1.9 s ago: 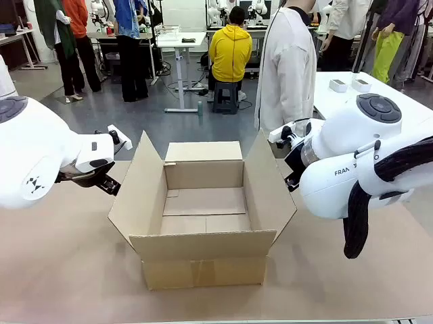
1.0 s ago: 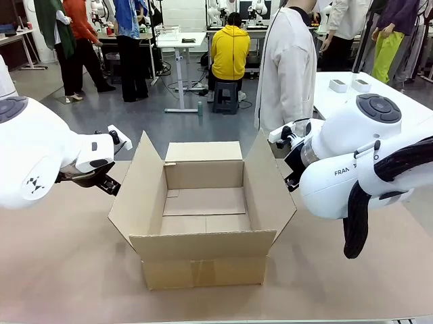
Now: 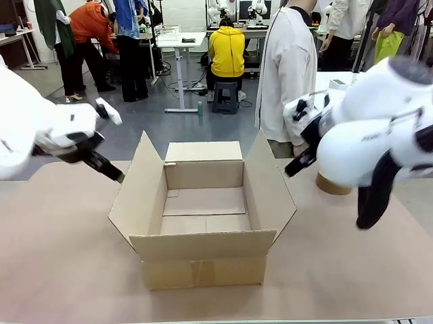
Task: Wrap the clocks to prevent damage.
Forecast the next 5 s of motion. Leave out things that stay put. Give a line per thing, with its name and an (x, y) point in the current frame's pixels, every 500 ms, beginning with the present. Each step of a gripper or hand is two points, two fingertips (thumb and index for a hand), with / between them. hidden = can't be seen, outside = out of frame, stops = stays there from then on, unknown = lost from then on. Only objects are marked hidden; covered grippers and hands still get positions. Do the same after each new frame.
small white clock: (338, 86) hidden hidden (338, 86) (338, 86) (338, 86) (339, 86) (339, 85) hidden hidden (363, 105)
hand on the left: (306, 157)/(302, 163) (306, 157)/(302, 163) (305, 153)/(299, 159) (304, 150)/(295, 155) (327, 125)/(324, 129) (351, 100)/(354, 103) (367, 84)/(373, 87) (371, 82)/(378, 84) (379, 91)/(385, 93) (387, 102)/(393, 105) (415, 115)/(420, 119)
robot's left gripper: (122, 179)/(103, 164) (80, 125)/(61, 105) (78, 118)/(57, 97) (81, 117)/(71, 97) (32, 99)/(53, 86) outside/(21, 105) outside/(19, 111) outside/(19, 112) (10, 120)/(16, 119) (11, 121)/(13, 120) (11, 122)/(12, 122)
robot's right gripper: (311, 156)/(288, 172) (346, 91)/(319, 110) (351, 81)/(322, 101) (345, 72)/(321, 90) (353, 75)/(344, 80) (371, 92)/(369, 100) (373, 103)/(377, 120) (374, 103)/(378, 119) (368, 115)/(368, 116) (369, 118)/(370, 119) (368, 120)/(368, 120)

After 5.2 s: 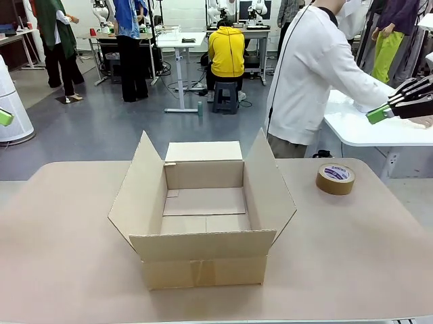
clear bubble wrap: (369, 108) (369, 108) (370, 104) (365, 106) (365, 106) (363, 105) (363, 105) (366, 98) (365, 102) hidden hidden
hand on the left: (428, 120)/(432, 124) (430, 121)/(432, 128) (413, 101)/(419, 104) (377, 117)/(381, 122) (360, 118)/(363, 124) (380, 108)/(385, 116) (384, 111)/(383, 122) (371, 88)/(380, 94) outside outside outside
hand on the right: outside outside (370, 85)/(375, 81) (354, 93)/(360, 91) outside (352, 89)/(353, 80) (348, 95)/(356, 86) (354, 87)/(364, 77) outside outside outside
robot's left gripper: (11, 122)/(11, 122) (17, 112)/(17, 112) (89, 90)/(89, 90) (124, 127)/(124, 127) (123, 128)/(123, 128) (129, 129)/(129, 129) (150, 145)/(150, 145) (158, 160)/(158, 160) (152, 171)/(152, 171) (130, 179)/(130, 179) (124, 191)/(124, 191)
robot's right gripper: (368, 120)/(368, 120) (351, 109)/(351, 109) (269, 96)/(269, 96) (259, 128)/(259, 128) (260, 128)/(260, 128) (257, 136)/(257, 136) (243, 162)/(243, 162) (255, 167)/(255, 167) (264, 181)/(264, 181) (286, 186)/(286, 186) (290, 200)/(289, 201)

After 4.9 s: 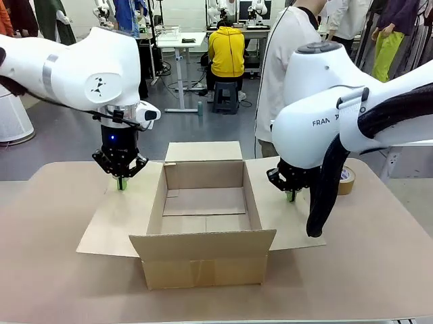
small white clock: hidden hidden hidden hidden hidden hidden hidden (272, 119) (237, 117) (201, 127) (203, 185)
small white clock: hidden hidden hidden hidden hidden hidden hidden hidden (253, 115) (217, 125) (209, 178)
clear bubble wrap: hidden (365, 98) (363, 98) (361, 98) (359, 97) hidden hidden (279, 116) (245, 113) (209, 122) (206, 179)
hand on the left: outside outside (361, 103)/(369, 105) (359, 102)/(368, 103) (357, 100)/(366, 101) (320, 102)/(326, 107) (288, 105)/(288, 116) (269, 106)/(263, 120) (236, 102)/(228, 116) (201, 111)/(190, 124) (195, 164)/(180, 180)
hand on the right: outside outside (356, 100)/(355, 91) (354, 98)/(355, 89) (351, 96)/(354, 86) outside outside outside (264, 104)/(258, 117) (226, 113)/(223, 125) (214, 161)/(224, 176)
robot's left gripper: (123, 188)/(123, 188) (132, 200)/(132, 200) stops
robot's right gripper: (290, 198)/(290, 198) (291, 213)/(291, 213) (291, 217)/(291, 217) stops

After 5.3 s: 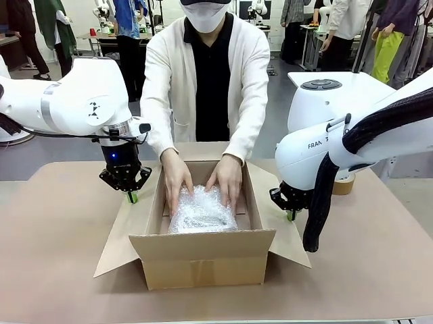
hand on the left: (192, 195)/(175, 213) (182, 183)/(169, 197) (171, 172)/(164, 182) (165, 165)/(161, 173) (168, 150)/(164, 161) (177, 129)/(170, 135) (189, 117)/(183, 118) (185, 214)/(156, 237) (192, 185)/(176, 207) (194, 195)/(177, 214) (193, 200)/(178, 217)
hand on the right: (206, 190)/(224, 206) (221, 179)/(233, 192) (236, 169)/(242, 179) (244, 162)/(248, 171) (239, 146)/(243, 156) (223, 155)/(228, 161) (217, 164)/(217, 169) (214, 163)/(216, 169) (218, 163)/(219, 171) (235, 162)/(237, 169) outside
robot's left gripper: (133, 201)/(133, 201) (133, 201)/(133, 201) (123, 187)/(123, 187) (90, 149)/(90, 149) (42, 160)/(42, 160) (16, 179)/(16, 179) (33, 171)/(33, 171) (27, 174)/(27, 173) stops
robot's right gripper: (291, 217)/(291, 217) (291, 217)/(291, 217) (294, 214)/(293, 214) (340, 181)/(340, 181) (395, 166)/(395, 167) (400, 174)/(400, 174) (400, 185)/(400, 186) (403, 181)/(403, 181) stops

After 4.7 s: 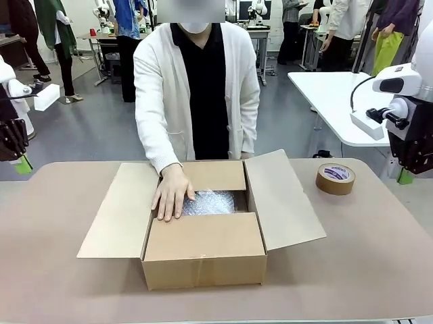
robot's right gripper: (403, 182)/(404, 182) (403, 182)/(403, 182) (376, 192)/(376, 193) (359, 185)/(359, 185) (357, 180)/(357, 180) (326, 172)/(326, 172) (310, 193)/(310, 193) (291, 206)/(291, 206) (278, 190)/(278, 190) (239, 198)/(240, 198) (232, 207)/(233, 208)

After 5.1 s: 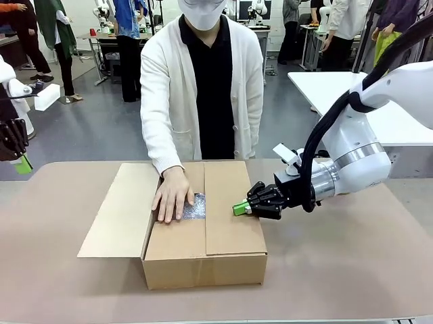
hand on the left: (193, 205)/(179, 219) (190, 186)/(178, 198) (185, 155)/(179, 161) outside outside outside outside outside outside outside outside
robot's left gripper: (27, 172)/(27, 172) (27, 172)/(27, 172) (27, 172)/(27, 172) (27, 172)/(27, 172) (27, 172)/(27, 172) (50, 182)/(50, 182) (67, 187)/(67, 187) (74, 192)/(74, 192) (73, 193)/(73, 193) (96, 216)/(96, 216) (121, 195)/(121, 195)

